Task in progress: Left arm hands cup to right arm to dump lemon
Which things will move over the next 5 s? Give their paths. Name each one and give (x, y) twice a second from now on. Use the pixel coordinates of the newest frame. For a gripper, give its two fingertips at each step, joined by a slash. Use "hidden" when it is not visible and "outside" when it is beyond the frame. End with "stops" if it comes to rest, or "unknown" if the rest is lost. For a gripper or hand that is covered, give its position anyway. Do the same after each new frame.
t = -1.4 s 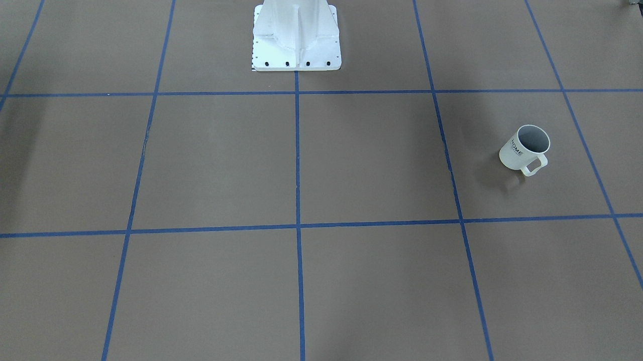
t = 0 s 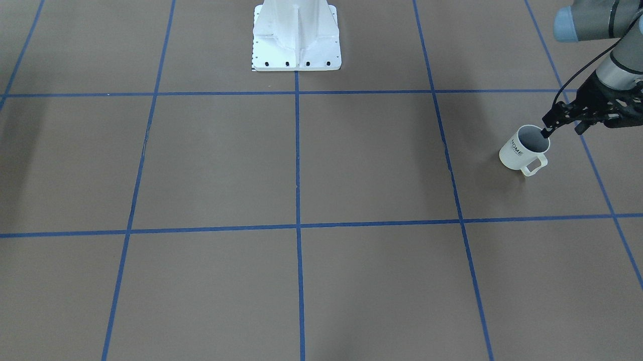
white mug: (524, 149) (524, 149) (523, 150) (521, 150) (524, 153) (525, 159) (527, 170) (472, 180) (410, 190) (352, 199) (335, 205)
yellow-green lemon: hidden hidden hidden hidden hidden hidden hidden hidden hidden (348, 203) (333, 208)
robot's left gripper: (577, 133)/(545, 136) (553, 144)/(524, 147) (535, 148)/(530, 149) (539, 147)/(529, 148) (545, 148)/(538, 149) (543, 146)/(542, 146) (551, 160)/(550, 160) (511, 180)/(510, 181) (411, 190)/(409, 191) (370, 188)/(369, 189) (348, 193)/(347, 194)
robot's right gripper: outside outside outside outside outside outside outside outside (116, 212)/(65, 231) (222, 174)/(184, 201) (273, 146)/(240, 174)

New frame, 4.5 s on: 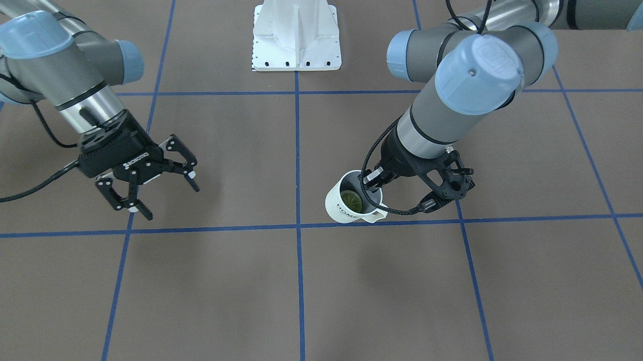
white mug: (354, 199) (336, 204) (319, 196) (304, 185) (291, 174) (278, 163) (271, 160) (266, 161) (262, 161) (174, 162) (67, 145)
yellow-green lemon: (350, 203) (334, 207) (316, 199) (300, 189) (288, 177) (276, 166) (269, 163) (264, 165) (260, 166) (178, 167) (72, 149)
robot's left gripper: (371, 188)/(370, 188) (351, 193)/(349, 194) (332, 183)/(330, 183) (311, 166)/(309, 167) (299, 158)/(298, 158) (295, 154)/(294, 154) (292, 148)/(290, 149) (298, 145)/(281, 150) (316, 146)/(275, 159) (329, 162)/(288, 176) (337, 160)/(296, 173)
robot's right gripper: (215, 178)/(175, 205) (270, 148)/(237, 176) (285, 142)/(252, 169) (283, 146)/(251, 172) (284, 145)/(252, 171) (284, 145)/(252, 171) (285, 145)/(254, 170) (286, 144)/(258, 167) (275, 153)/(245, 175) (197, 165)/(158, 184) (82, 139)/(35, 153)

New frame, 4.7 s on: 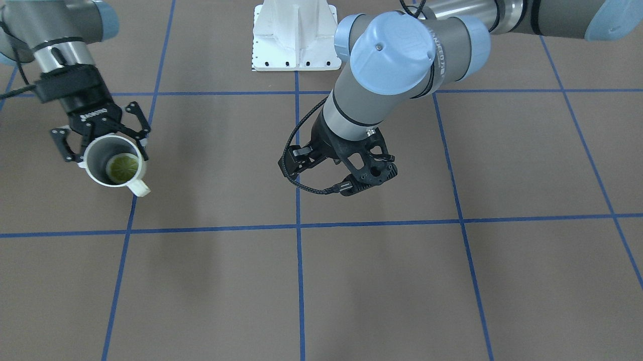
white mug: (115, 162) (28, 131) hidden hidden hidden hidden hidden hidden hidden hidden hidden
yellow-green lemon: (123, 167) (30, 134) hidden hidden hidden hidden hidden hidden hidden hidden hidden
robot's left gripper: (333, 162)/(292, 176) (337, 158)/(297, 171) (336, 155)/(295, 168) (336, 156)/(295, 168) (336, 155)/(294, 166) (338, 156)/(296, 167) (341, 157)/(299, 169) (344, 158)/(302, 170) stops
robot's right gripper: (142, 157)/(99, 173) (47, 124)/(1, 137) outside outside outside outside outside outside outside outside outside

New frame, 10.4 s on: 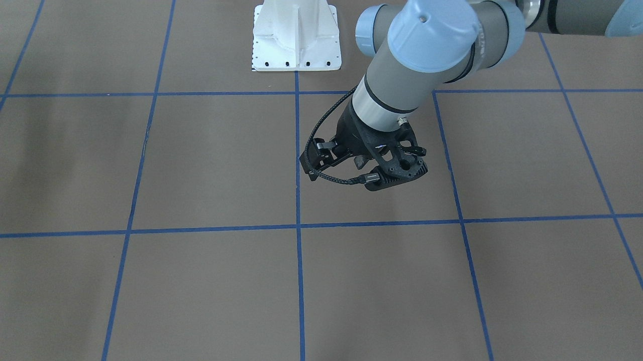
white mug: hidden hidden (40, 220) (126, 204) (211, 187) (239, 179) (254, 172) (258, 170) stops
robot's left gripper: (355, 166)/(312, 176) (359, 168)/(316, 177) (361, 169)/(319, 178) (363, 170)/(321, 177) (357, 167)/(314, 172) (345, 158)/(302, 160) (334, 161)/(290, 162) (317, 166)/(278, 166) (306, 172)/(274, 172) (300, 172)/(277, 173) (295, 171)/(277, 171)
robot's right gripper: outside outside (100, 216)/(47, 227) (185, 207)/(139, 215) (237, 187)/(196, 195) (256, 180)/(217, 187) (268, 175)/(230, 182) (273, 173)/(234, 180) stops

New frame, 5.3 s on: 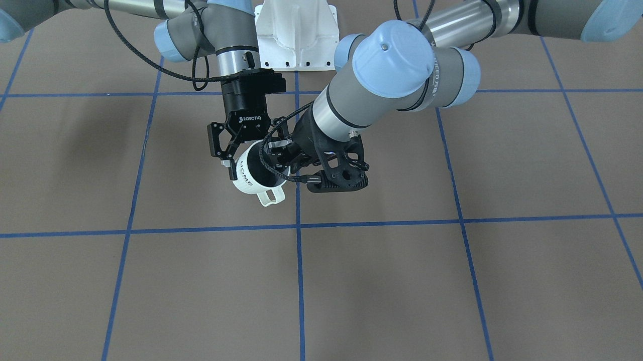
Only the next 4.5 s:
white mug: (259, 169) (260, 170) (260, 170) (281, 191) (308, 218) (347, 244) (421, 269) (484, 267) (523, 209) (548, 173)
robot's left gripper: (291, 169)/(277, 169) (285, 168)/(277, 168) (284, 169)/(282, 169) (286, 171)/(284, 171) (308, 193)/(306, 193) (366, 241)/(364, 241) (460, 276)/(458, 277) (551, 247)/(548, 247) (569, 193)/(567, 193) (565, 164)/(564, 164)
robot's right gripper: (274, 172)/(236, 179) (274, 172)/(236, 179) (275, 171)/(233, 178) (274, 171)/(231, 178) (275, 170)/(232, 177) (276, 167)/(232, 175) (250, 178)/(201, 196) (165, 171)/(110, 195) (79, 150)/(20, 165) (0, 116)/outside

